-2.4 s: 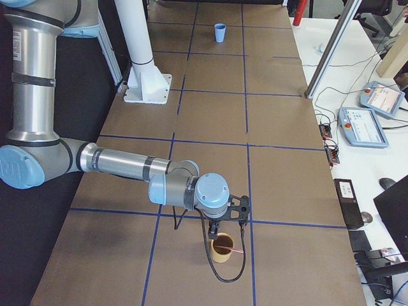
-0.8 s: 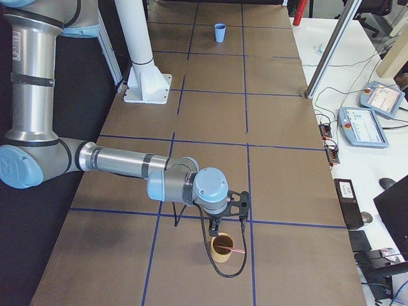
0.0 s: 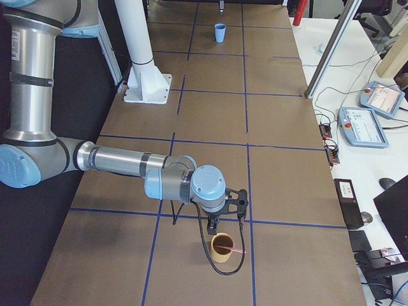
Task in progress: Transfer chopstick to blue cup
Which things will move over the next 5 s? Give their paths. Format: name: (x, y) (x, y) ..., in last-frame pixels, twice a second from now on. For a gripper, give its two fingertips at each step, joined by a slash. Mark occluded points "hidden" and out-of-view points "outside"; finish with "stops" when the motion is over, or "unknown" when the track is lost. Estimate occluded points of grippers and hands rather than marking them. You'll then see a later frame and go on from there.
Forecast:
blue cup: (220, 32) (220, 32) (220, 32) (220, 32) (220, 34) (220, 36) (219, 39) (217, 55) (215, 72) (214, 80) (213, 83)
robot's left gripper: (219, 13)/(220, 18) (219, 19)/(219, 24) (220, 22)/(220, 27) (219, 26)/(219, 30) (219, 30)/(219, 31) (218, 25)/(218, 25) (218, 29)/(219, 29) (214, 55)/(214, 55) (213, 71)/(213, 72) (211, 77)/(211, 77) (211, 79)/(212, 79)

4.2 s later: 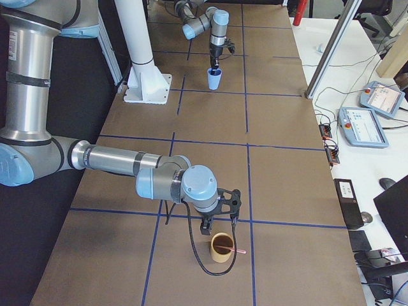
robot's left gripper: (212, 74)/(212, 75) (211, 77)/(211, 78) (211, 79)/(212, 79) (211, 77)/(212, 81) (214, 65)/(217, 71) (218, 40)/(221, 45) (222, 20)/(225, 25) (222, 9)/(224, 15) stops
robot's right gripper: (212, 202)/(209, 227) (212, 203)/(209, 227) (212, 202)/(209, 227) (212, 202)/(209, 227) (213, 202)/(210, 227) (214, 203)/(211, 228) (215, 207)/(213, 232) (231, 216)/(230, 242) (232, 232)/(230, 258) (237, 239)/(233, 265) (241, 239)/(236, 265)

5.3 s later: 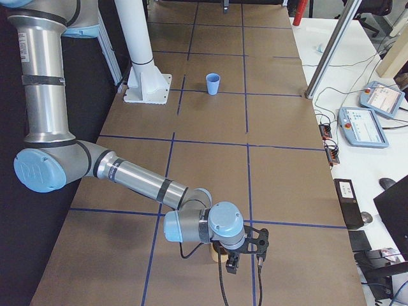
pink chopstick: hidden hidden (232, 246) (235, 238) (238, 230) (251, 184) (267, 130) (263, 94) (247, 70) (236, 62) (229, 63)
robot's left gripper: (222, 8)/(225, 15) (222, 9)/(225, 15) (222, 9)/(224, 15) (222, 9)/(224, 15) (222, 9)/(224, 15) (221, 9)/(224, 15) (222, 9)/(224, 15) (223, 8)/(224, 14) (226, 1)/(225, 7) outside outside
robot's right gripper: (241, 239)/(236, 265) (240, 244)/(238, 259) (243, 245)/(243, 247) (246, 236)/(245, 238) (247, 228)/(246, 231) (257, 193)/(257, 195) (281, 128)/(281, 130) (277, 84)/(278, 85) (258, 61)/(258, 62) (239, 50)/(240, 51) (230, 49)/(230, 50)

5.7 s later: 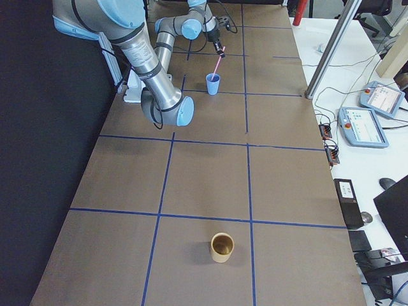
pink chopstick: (218, 64) (219, 70) (221, 75) stops
robot's right gripper: (224, 56)/(224, 57) (220, 56)/(221, 60) (223, 50)/(226, 60) (239, 63)/(243, 74) (247, 107)/(255, 122) (239, 157)/(246, 177) (232, 175)/(237, 196) (225, 181)/(229, 202) (224, 178)/(227, 200) (221, 185)/(222, 207) (218, 193)/(218, 217)

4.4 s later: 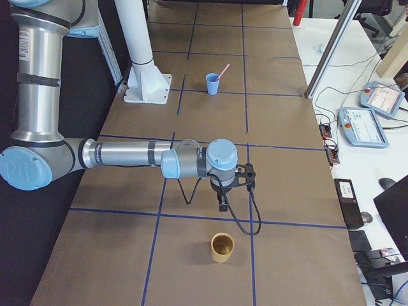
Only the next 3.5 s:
robot's right gripper: (221, 184)/(223, 206) (219, 192)/(218, 215) (217, 201)/(216, 224) (218, 201)/(217, 224) stops

